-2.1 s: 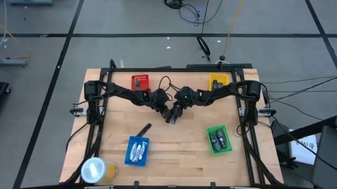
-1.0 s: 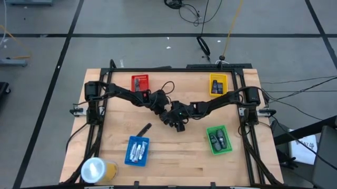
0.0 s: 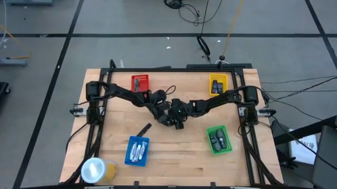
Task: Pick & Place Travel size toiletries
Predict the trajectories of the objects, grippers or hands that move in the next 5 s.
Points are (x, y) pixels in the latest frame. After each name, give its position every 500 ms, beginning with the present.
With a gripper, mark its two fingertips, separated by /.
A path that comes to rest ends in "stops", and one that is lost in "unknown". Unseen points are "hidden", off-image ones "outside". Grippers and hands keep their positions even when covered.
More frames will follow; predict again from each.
black folding comb: (169, 118) (168, 118) (167, 118) (168, 118) (168, 118) (166, 116) (163, 113) hidden hidden hidden hidden
robot's left gripper: (168, 126)/(169, 126) (160, 114)/(161, 116) (163, 118)/(166, 122) (168, 124)/(170, 127) (170, 125)/(171, 128) (168, 123)/(169, 126) (167, 118)/(168, 121) (166, 111)/(167, 115) (166, 112)/(166, 118) (167, 112)/(167, 114) (167, 113)/(167, 113)
robot's right gripper: (171, 119)/(170, 111) (172, 119)/(171, 111) (172, 119)/(171, 111) (172, 121)/(171, 112) (172, 119)/(171, 112) (171, 118)/(171, 118) (170, 116)/(170, 115) (168, 114)/(168, 114) stops

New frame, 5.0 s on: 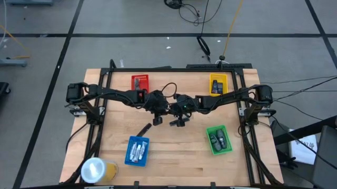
robot's left gripper: (167, 113)/(167, 113) (165, 110)/(165, 110) (154, 97)/(154, 97) (135, 89)/(135, 89) (135, 92)/(135, 92) (133, 90)/(136, 92) (130, 85)/(137, 89) (133, 83)/(140, 88) (151, 84)/(157, 90) (168, 94)/(172, 102) (164, 99)/(167, 107)
robot's right gripper: (167, 114)/(167, 113) (169, 115)/(169, 107) (175, 106)/(176, 95) (182, 101)/(184, 90) (180, 100)/(183, 89) (181, 100)/(183, 89) (180, 100)/(183, 89) (180, 100)/(183, 89) (180, 113)/(181, 103) (179, 126)/(178, 117) (182, 125)/(181, 116)

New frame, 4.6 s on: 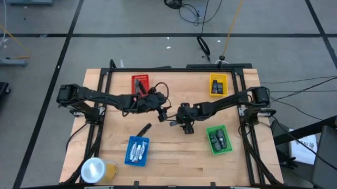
grey flat toiletry pack: (180, 121) (180, 121) (179, 121) (177, 118) (174, 114) (169, 111) (168, 112) (167, 112) (167, 111) (166, 111) (165, 106)
robot's left gripper: (169, 97)/(172, 105) (159, 97)/(162, 106) (148, 95)/(151, 103) (148, 95)/(151, 103) (148, 94)/(151, 102) (155, 104)/(157, 111) (159, 105)/(161, 112) (160, 106)/(163, 112) (162, 111)/(164, 117) (163, 112)/(165, 116) (164, 110)/(164, 110)
robot's right gripper: (179, 126)/(178, 117) (182, 125)/(181, 116) (182, 121)/(182, 118) (180, 118)/(180, 118) (175, 111)/(175, 111) (171, 106)/(171, 106) (170, 107)/(170, 107) stops

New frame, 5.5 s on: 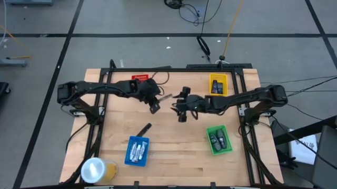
grey flat toiletry pack: (163, 99) (154, 88) (145, 80) (141, 81) (140, 85) hidden hidden (142, 88) stops
robot's left gripper: (160, 102)/(160, 102) (149, 89)/(149, 89) (145, 85)/(145, 85) (140, 86)/(140, 86) (139, 87)/(140, 87) (140, 85)/(145, 87) (143, 109)/(146, 114) (150, 130)/(151, 134) (148, 128)/(149, 128) (149, 130)/(149, 130) (152, 119)/(152, 119)
robot's right gripper: (170, 107)/(172, 98) (182, 99)/(186, 90) (188, 97)/(192, 88) (188, 97)/(191, 88) (188, 97)/(191, 88) (187, 97)/(191, 88) (185, 99)/(188, 90) stops

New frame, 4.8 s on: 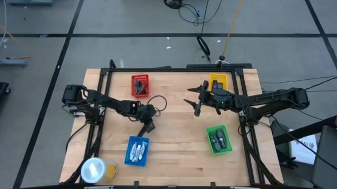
black folding comb: (144, 130) (144, 130) (144, 130) (146, 124) (144, 117) (144, 112) (149, 116) (148, 119) (151, 118) (157, 122) (157, 122)
robot's left gripper: (154, 121)/(154, 121) (145, 125)/(145, 125) (143, 130)/(143, 130) (148, 124)/(148, 124) (140, 116)/(140, 116) (138, 111)/(138, 111) (152, 113)/(152, 113) (147, 115)/(147, 115) (146, 118)/(146, 118) (160, 116)/(160, 116) (155, 123)/(157, 127)
robot's right gripper: (184, 98)/(188, 89) (184, 98)/(188, 89) (184, 98)/(188, 89) (184, 98)/(188, 89) (184, 98)/(188, 89) (184, 98)/(188, 89) (184, 98)/(188, 89) (184, 98)/(188, 89) (184, 98)/(188, 89) (184, 98)/(188, 89) (180, 109)/(181, 100)

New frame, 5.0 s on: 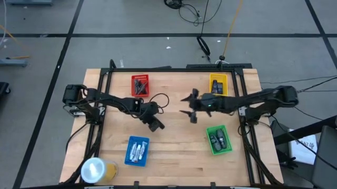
black folding comb: (157, 122) (159, 121) (165, 120) (166, 121) (167, 121) (173, 115) (179, 109) (183, 110) (186, 110) stops
robot's left gripper: (155, 123)/(157, 127) (148, 120)/(156, 125) (165, 118)/(171, 123) (164, 124)/(168, 130) (168, 125)/(171, 131) (171, 128)/(172, 133) (173, 115)/(176, 121) (174, 111)/(177, 118) stops
robot's right gripper: (180, 109)/(181, 100) (169, 120)/(169, 111) (168, 121)/(167, 112) (169, 121)/(168, 112) (169, 121)/(169, 112) (169, 119)/(168, 110) (178, 107)/(179, 98) (191, 100)/(195, 93) (183, 109)/(188, 103) (186, 112)/(189, 105) (193, 114)/(197, 108)

